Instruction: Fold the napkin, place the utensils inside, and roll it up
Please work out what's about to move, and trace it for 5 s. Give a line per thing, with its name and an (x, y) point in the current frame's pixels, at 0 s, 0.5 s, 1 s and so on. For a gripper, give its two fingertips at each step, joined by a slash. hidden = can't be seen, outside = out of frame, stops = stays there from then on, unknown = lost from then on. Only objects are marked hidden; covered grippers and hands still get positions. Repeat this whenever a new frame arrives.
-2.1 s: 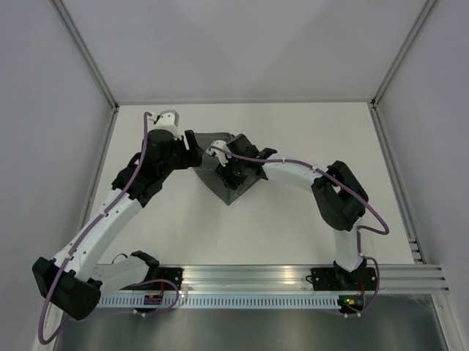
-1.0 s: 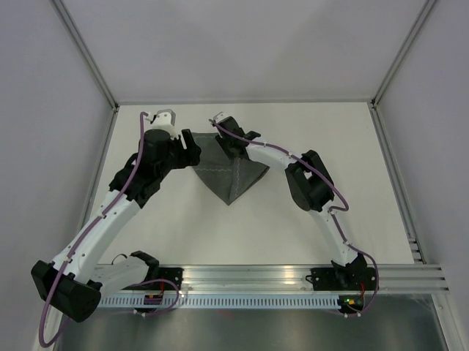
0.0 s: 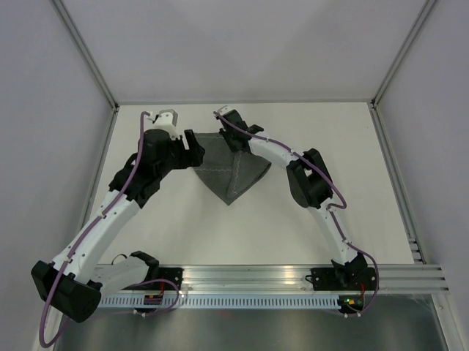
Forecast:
robot's left gripper: (183, 151)/(203, 150) (205, 157)/(224, 162) (239, 169)/(258, 183) (248, 178)/(260, 191) (248, 181)/(258, 192) (247, 182)/(256, 193) (247, 182)/(255, 191) (247, 181)/(254, 187) (247, 180)/(253, 185) (249, 181)/(252, 184) (250, 180)/(250, 180)
robot's right gripper: (234, 145)/(238, 142) (235, 139)/(244, 134) (288, 128)/(297, 127) (295, 141)/(301, 140) (301, 144)/(306, 143) (303, 144)/(308, 144) stops

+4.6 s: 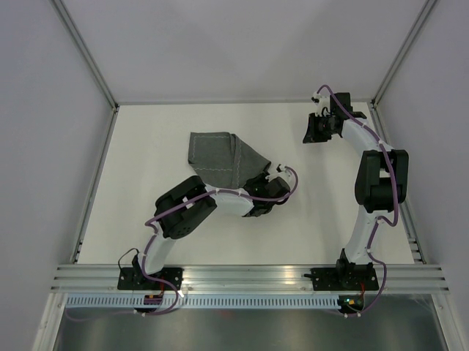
dark grey cloth napkin: (226, 163) (226, 162) (226, 161) (234, 167) (243, 180) (247, 188) stops
robot's left gripper: (249, 181)/(251, 183) (250, 181)/(250, 181) (251, 182)/(251, 182) (257, 192)/(257, 192) (264, 213)/(264, 213) (265, 217)/(265, 217) (259, 219)/(259, 219) stops
robot's right gripper: (304, 141)/(306, 141) (304, 142)/(305, 142) (305, 144)/(306, 144) (312, 146)/(313, 146) (319, 152)/(320, 152) (321, 158)/(323, 157) (316, 173)/(318, 169) (292, 208)/(292, 197) (274, 228)/(272, 210) (264, 223)/(263, 206) (263, 220)/(262, 210)

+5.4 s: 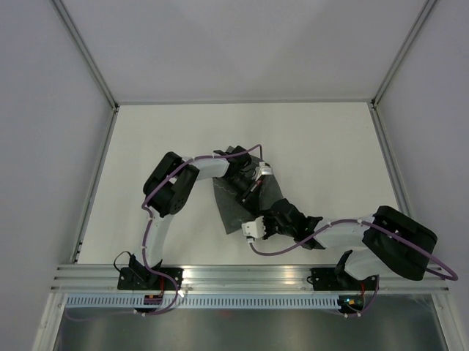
robot's left gripper: (259, 217)/(259, 217) (257, 216)/(259, 217) (250, 198)/(256, 200) (221, 172)/(232, 171) (192, 168)/(206, 165) (196, 171)/(211, 176) (227, 184)/(242, 198) (240, 196)/(250, 212) (244, 203)/(251, 220) (249, 209)/(253, 220) (250, 208)/(254, 219)

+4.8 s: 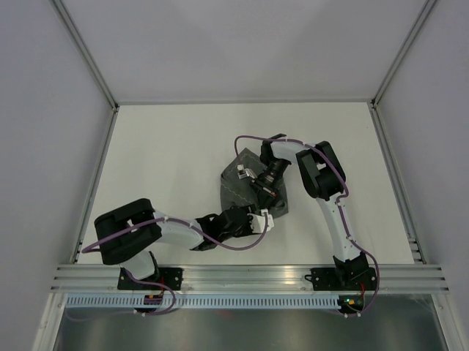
robot's left gripper: (250, 209)/(253, 221) (255, 215)/(256, 218) (259, 214)/(260, 216) (261, 212)/(262, 214) (261, 212)/(262, 214) (260, 211)/(261, 212) (260, 211)/(261, 212) (259, 213)/(259, 214) (256, 214)/(257, 215) (255, 217)/(256, 217) (255, 218)/(255, 219)
robot's right gripper: (263, 215)/(263, 215) (265, 215)/(265, 215) (268, 214)/(269, 214) (268, 195)/(271, 191) (292, 157)/(296, 154) (290, 199)/(292, 188) (275, 221)/(274, 209) (267, 217)/(266, 208) (266, 216)/(265, 203) (266, 220)/(265, 206) (265, 219)/(262, 206)

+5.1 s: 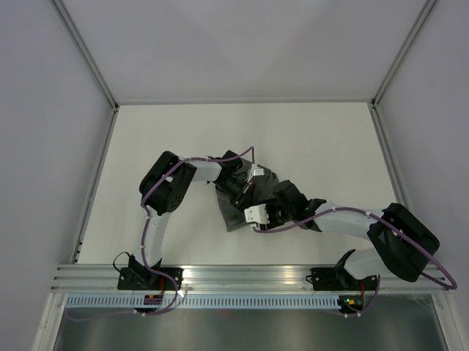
dark grey cloth napkin: (248, 192) (248, 192) (248, 192) (248, 192) (250, 192) (253, 193) (255, 194) (256, 195) stops
robot's left gripper: (255, 219)/(255, 219) (254, 218)/(254, 218) (252, 217)/(254, 217) (232, 197)/(238, 197) (224, 185)/(235, 190) (254, 195)/(263, 207) (259, 208)/(265, 221) (262, 212)/(266, 220) (266, 214)/(269, 219) (267, 212)/(269, 217) (265, 212)/(267, 215)
robot's right gripper: (264, 219)/(262, 207) (262, 216)/(261, 213) (262, 216)/(261, 213) (261, 214)/(261, 211) (262, 211)/(262, 210) (265, 214)/(265, 213) (267, 217)/(267, 216) (268, 217)/(268, 217) (270, 217)/(271, 216) (273, 187)/(274, 181) (296, 171)/(300, 163)

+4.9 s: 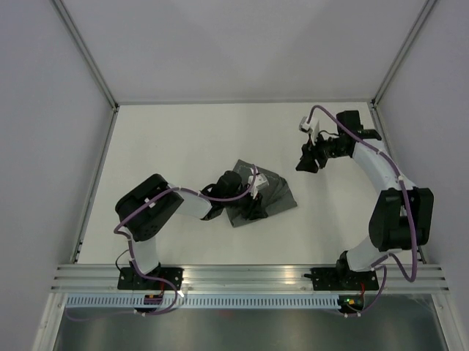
robot's left gripper: (265, 212)/(267, 215) (265, 212)/(266, 215) (265, 214)/(267, 216) (265, 215)/(267, 217) (265, 214)/(267, 216) (265, 214)/(266, 216) (261, 211)/(264, 214) (247, 196)/(255, 200) (202, 168)/(214, 169) (208, 166)/(222, 172) (233, 179)/(248, 195)
robot's right gripper: (296, 168)/(300, 160) (286, 221)/(285, 206) (272, 221)/(270, 206) (268, 219)/(267, 212) (270, 220)/(268, 210) (268, 215)/(267, 211) (266, 213)/(265, 210) (266, 212)/(266, 209) (266, 211)/(265, 208) stops

